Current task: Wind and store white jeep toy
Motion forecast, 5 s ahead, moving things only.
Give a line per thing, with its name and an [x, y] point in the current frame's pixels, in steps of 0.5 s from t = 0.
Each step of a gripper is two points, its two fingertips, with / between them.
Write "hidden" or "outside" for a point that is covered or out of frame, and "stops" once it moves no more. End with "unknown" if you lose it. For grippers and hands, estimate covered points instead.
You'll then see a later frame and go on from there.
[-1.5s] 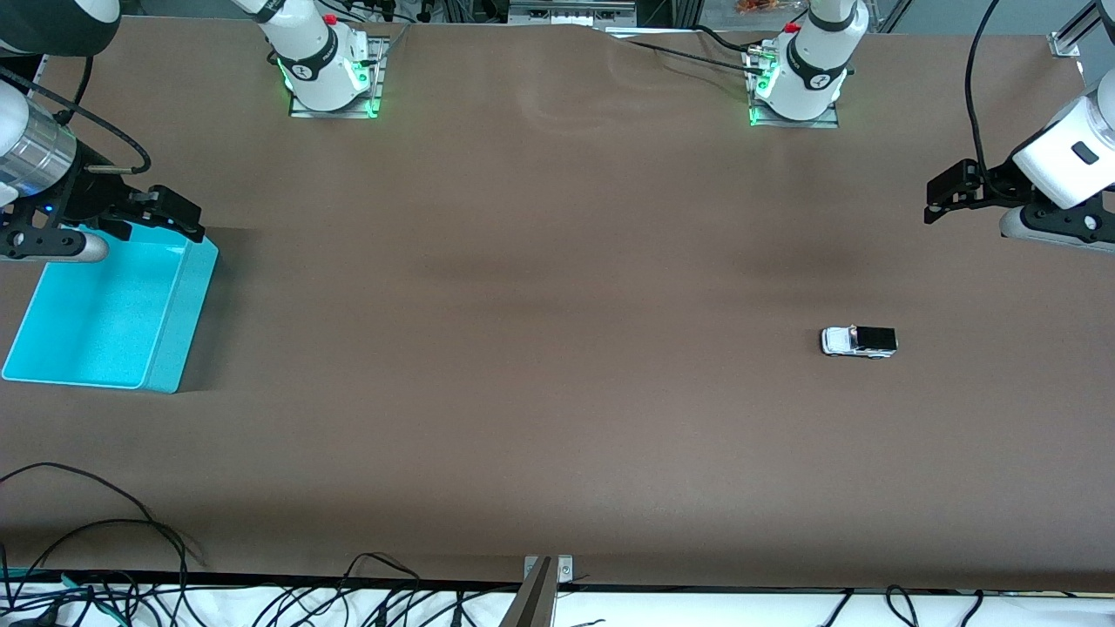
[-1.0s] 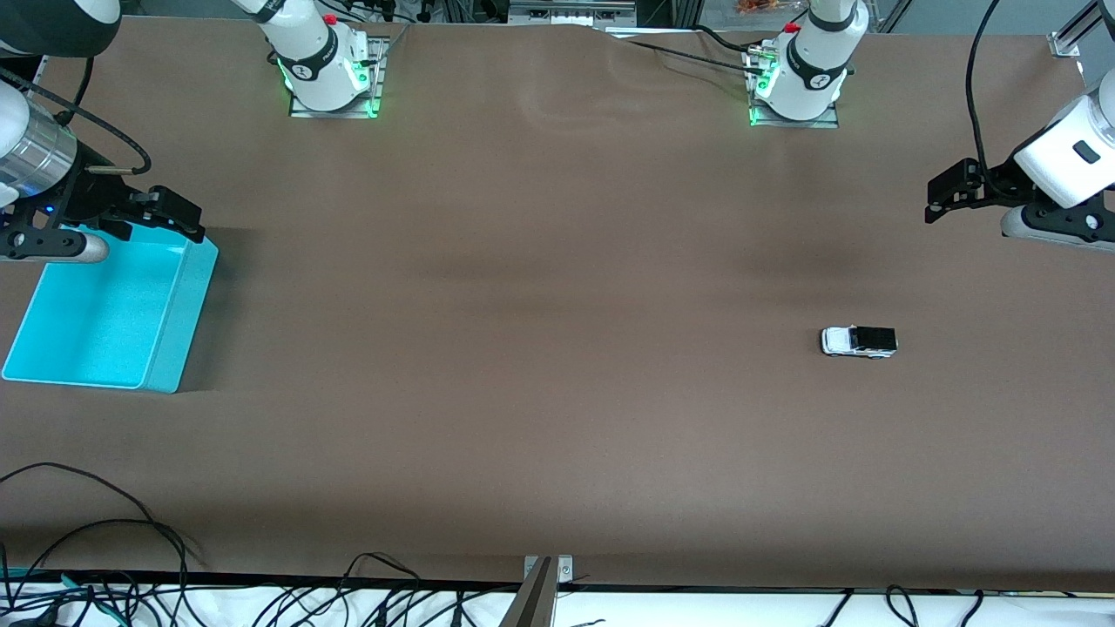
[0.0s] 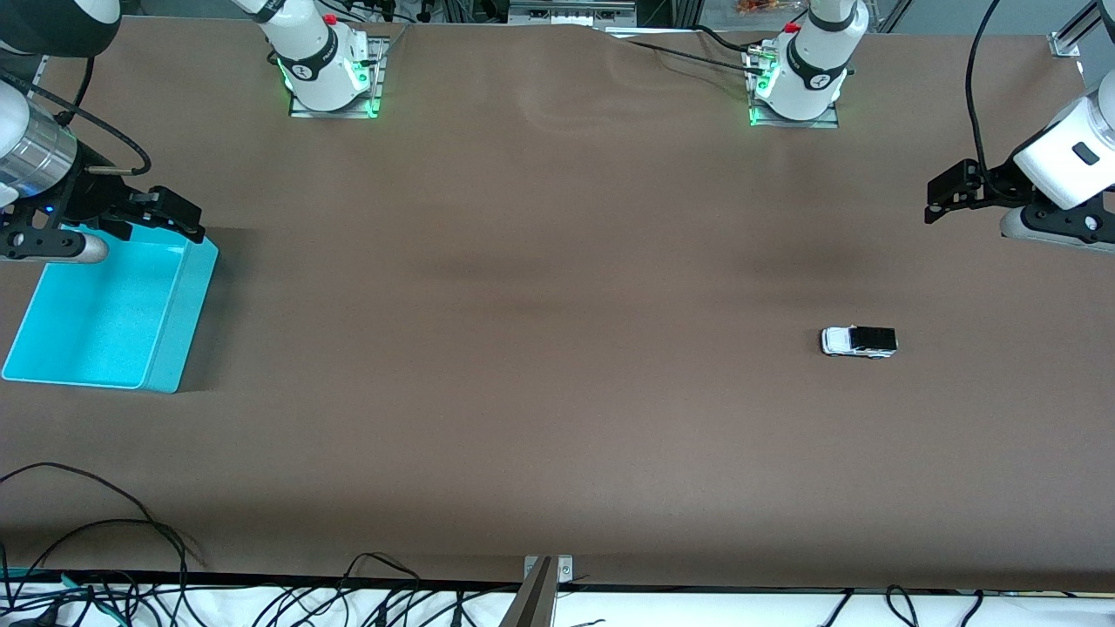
robot's left gripper: [929, 216]/[999, 228] [929, 216]/[999, 228] [928, 216]/[998, 228] [926, 218]/[996, 230] [925, 219]/[994, 232] [922, 221]/[990, 234] [922, 221]/[987, 240] [920, 240]/[971, 273] [902, 270]/[936, 315] [881, 298]/[896, 346] [876, 313]/[880, 359]

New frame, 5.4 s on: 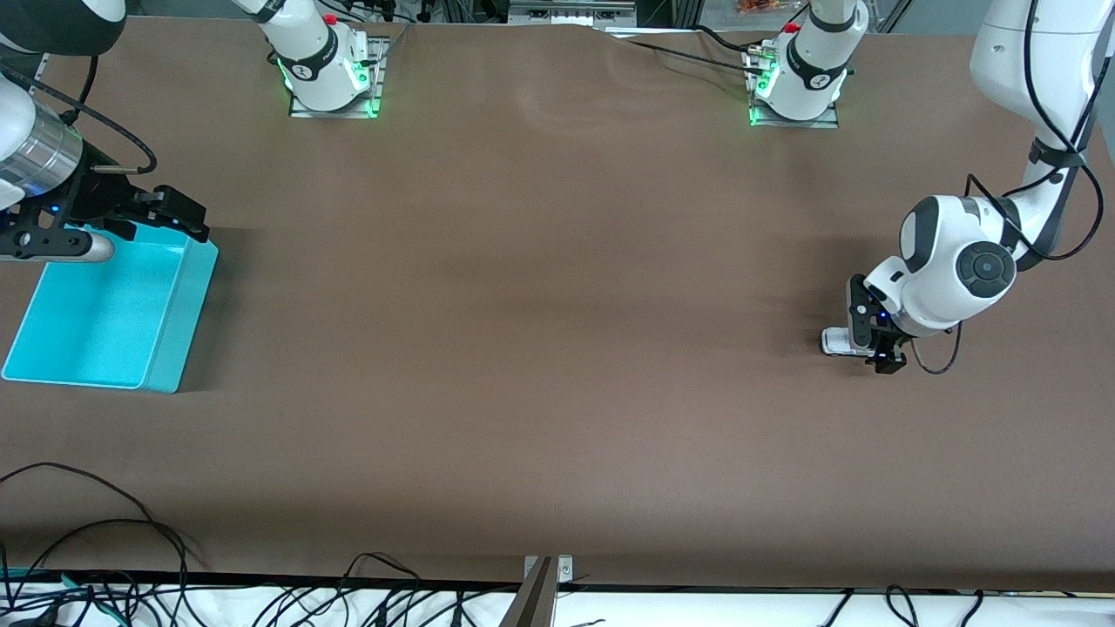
white toy jeep: [859, 341] [859, 341] [859, 340] [882, 340] [919, 338] [972, 336] [998, 334] [997, 333] [950, 333] [845, 334] [700, 340]
robot's left gripper: [867, 317]/[871, 361] [862, 318]/[865, 360] [861, 330]/[862, 353] [867, 329]/[869, 353] [926, 329]/[930, 352] [978, 327]/[982, 350] [1001, 326]/[1006, 349] [1005, 308]/[1013, 351] [1032, 315]/[1044, 363] [962, 338]/[989, 385] [883, 339]/[921, 378]

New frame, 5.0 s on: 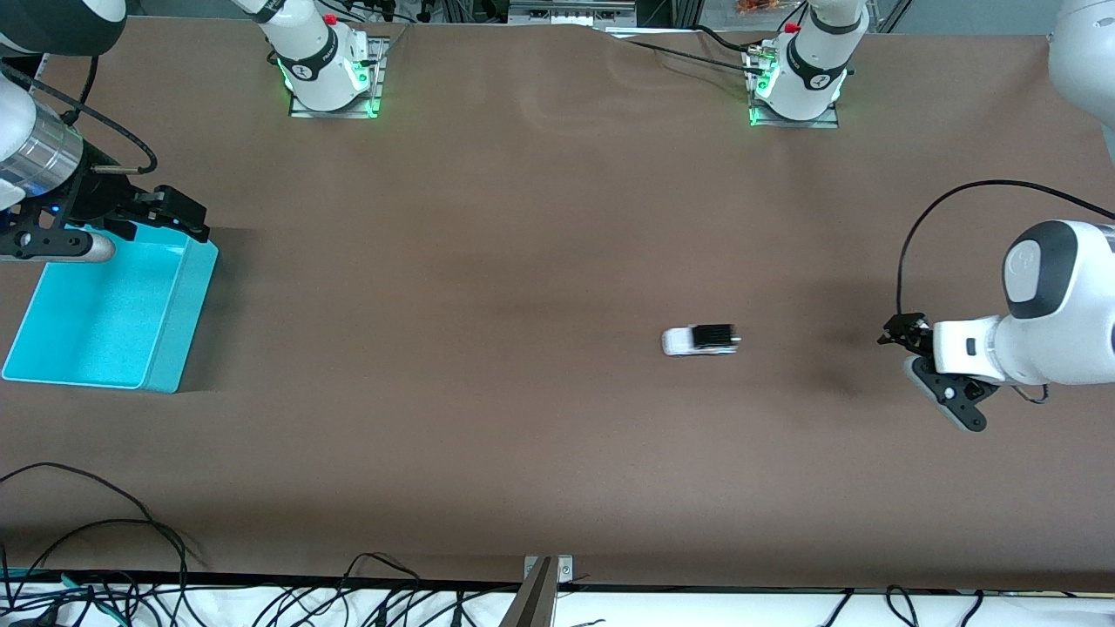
white toy jeep: [700, 340] [518, 348] [346, 357] [213, 366] [213, 366] [213, 366] [213, 366] [213, 366] [213, 366] [199, 357] [175, 341]
robot's left gripper: [883, 339]/[921, 378] [867, 319]/[915, 351] [877, 292]/[938, 315] [899, 283]/[965, 306] [911, 294]/[982, 316] [923, 244]/[994, 262] [922, 230]/[993, 249] [924, 220]/[992, 239] [931, 223]/[999, 242] [937, 221]/[1007, 240] [944, 221]/[1015, 240]
robot's right gripper: [135, 234]/[202, 236] [135, 234]/[202, 236] [135, 234]/[202, 235] [136, 234]/[203, 235] [146, 244]/[214, 238] [161, 298]/[215, 268] [176, 341]/[213, 299] [193, 374]/[213, 327] [205, 386]/[215, 340] [219, 379]/[222, 356] [216, 380]/[220, 355]

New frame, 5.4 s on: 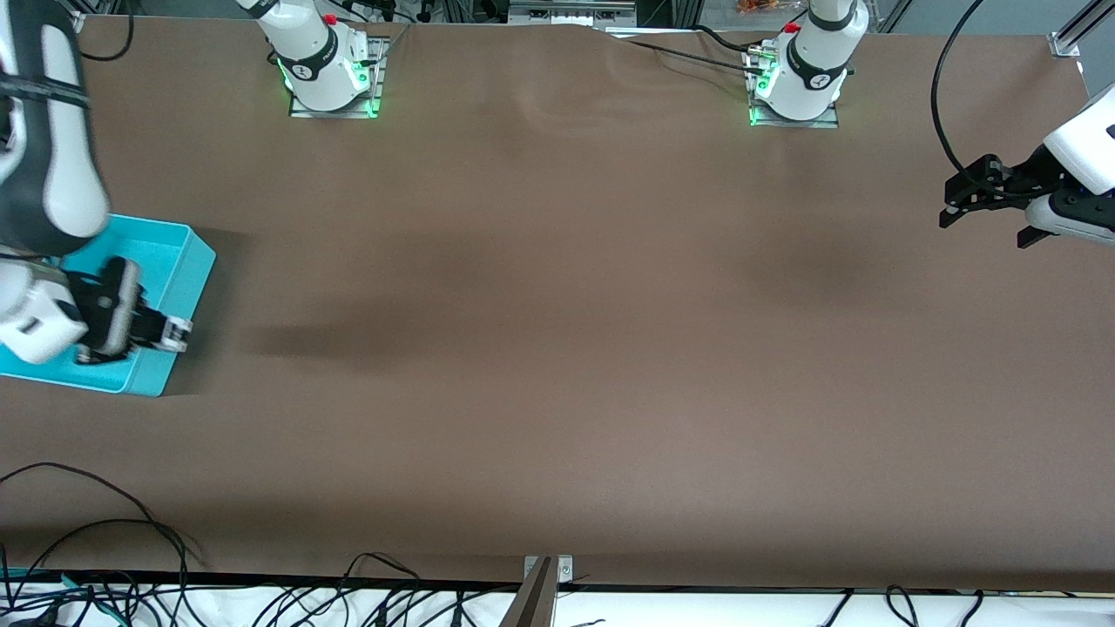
white toy jeep: [157, 329] [148, 317] [139, 306] [132, 296] stops
robot's left gripper: [944, 221]/[1015, 240] [945, 220]/[1017, 239] [947, 224]/[1018, 243] [976, 226]/[1048, 242] [967, 211]/[1041, 230] [951, 203]/[1025, 223] [948, 205]/[1022, 225] [945, 200]/[1018, 220] stops
robot's right gripper: [144, 340]/[150, 312] [78, 289]/[84, 263] [115, 295]/[121, 272] [134, 304]/[140, 282] [126, 313]/[137, 273] [89, 329]/[103, 278] [82, 321]/[116, 268] [110, 289]/[170, 259] [101, 278]/[166, 269] [83, 243]/[149, 237] [94, 210]/[161, 211]

